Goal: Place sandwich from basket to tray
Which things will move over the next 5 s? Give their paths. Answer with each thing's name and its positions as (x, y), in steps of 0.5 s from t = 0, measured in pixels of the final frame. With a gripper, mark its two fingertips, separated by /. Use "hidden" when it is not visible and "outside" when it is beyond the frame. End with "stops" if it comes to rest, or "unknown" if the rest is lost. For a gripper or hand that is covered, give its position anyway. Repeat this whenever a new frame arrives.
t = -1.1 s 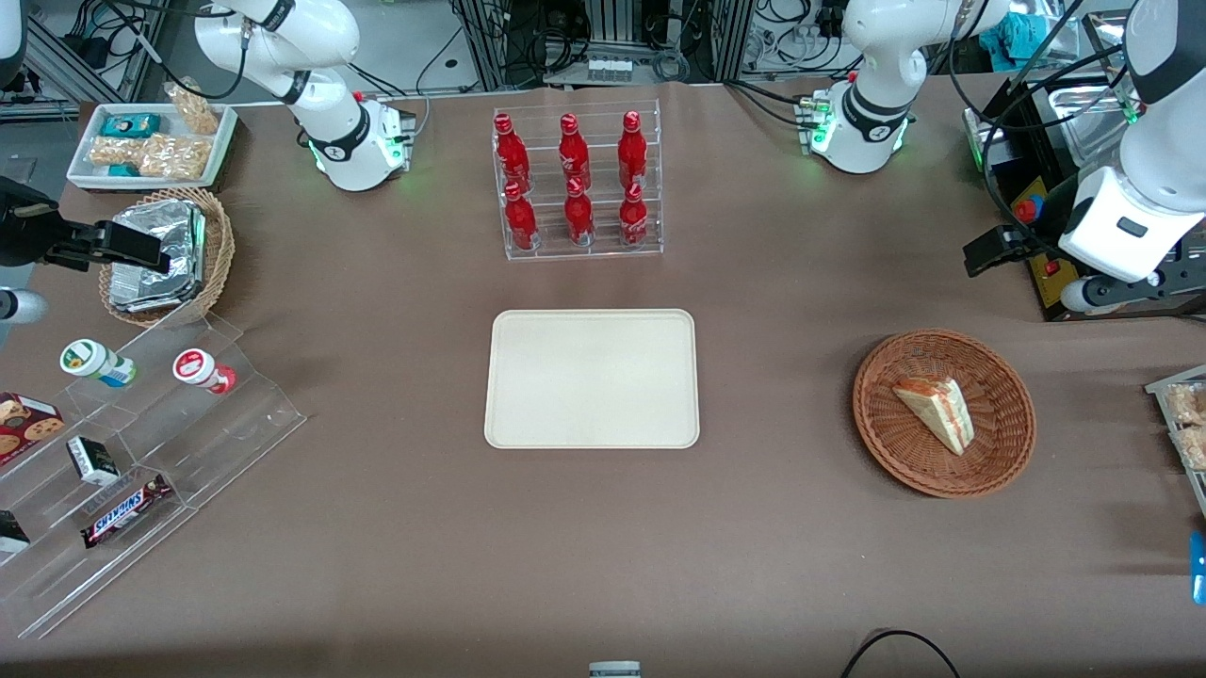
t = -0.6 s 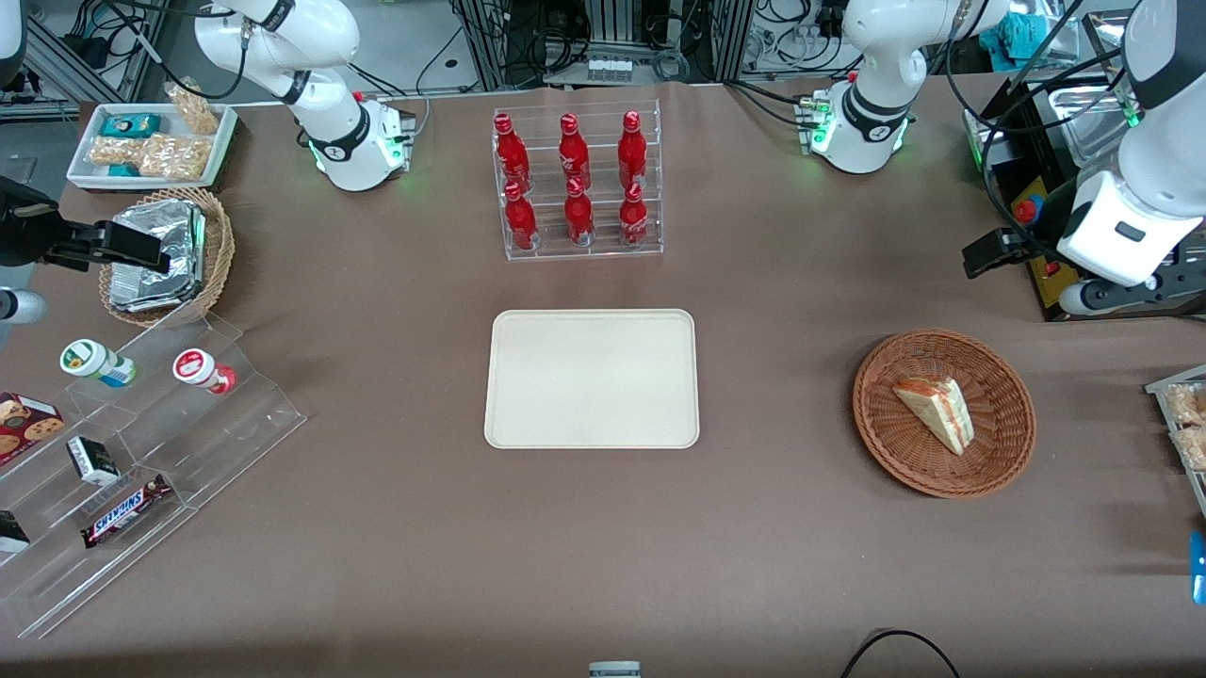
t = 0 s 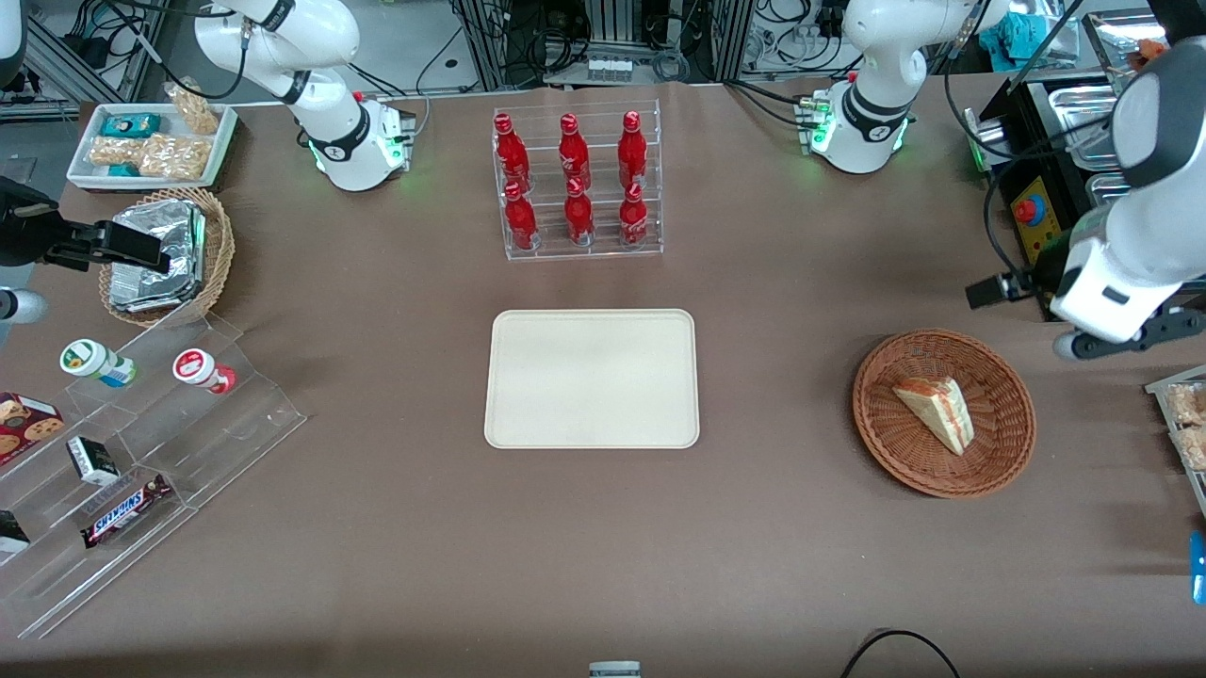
triangular sandwich: (938, 411) (938, 411) (938, 411) (938, 411) (939, 411) (931, 410) (836, 394) (741, 377) (652, 363) (603, 362) (597, 356)
gripper: (975, 306)/(1043, 289) (953, 375)/(1008, 358) (935, 408)/(979, 383) (922, 420)/(961, 393) (923, 414)/(947, 396) (932, 411)/(946, 401) (848, 396)/(858, 393) (737, 363)/(746, 362) (647, 349)/(656, 349) (596, 350)/(606, 350) (577, 348)/(616, 345)

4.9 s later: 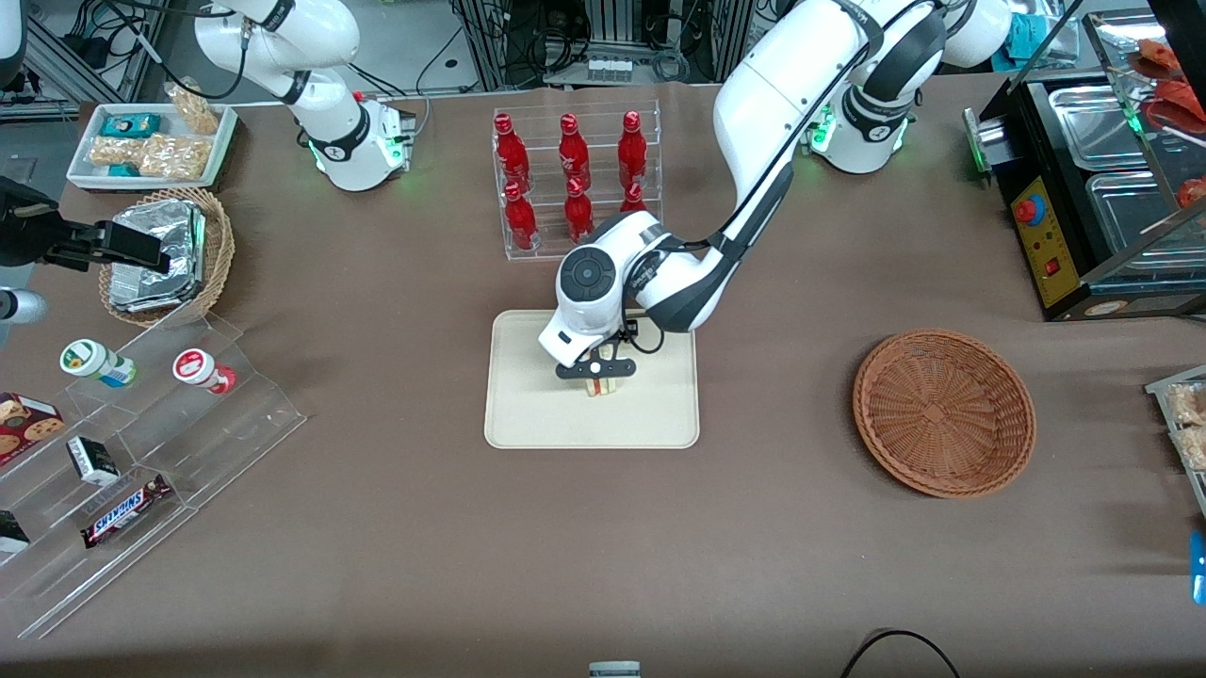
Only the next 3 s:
gripper: (581, 346)/(613, 344) (568, 359)/(617, 354) (629, 380)/(683, 364) (766, 356)/(828, 339) (947, 338)/(1014, 325) (979, 296)/(1051, 287) (987, 267)/(1062, 258)

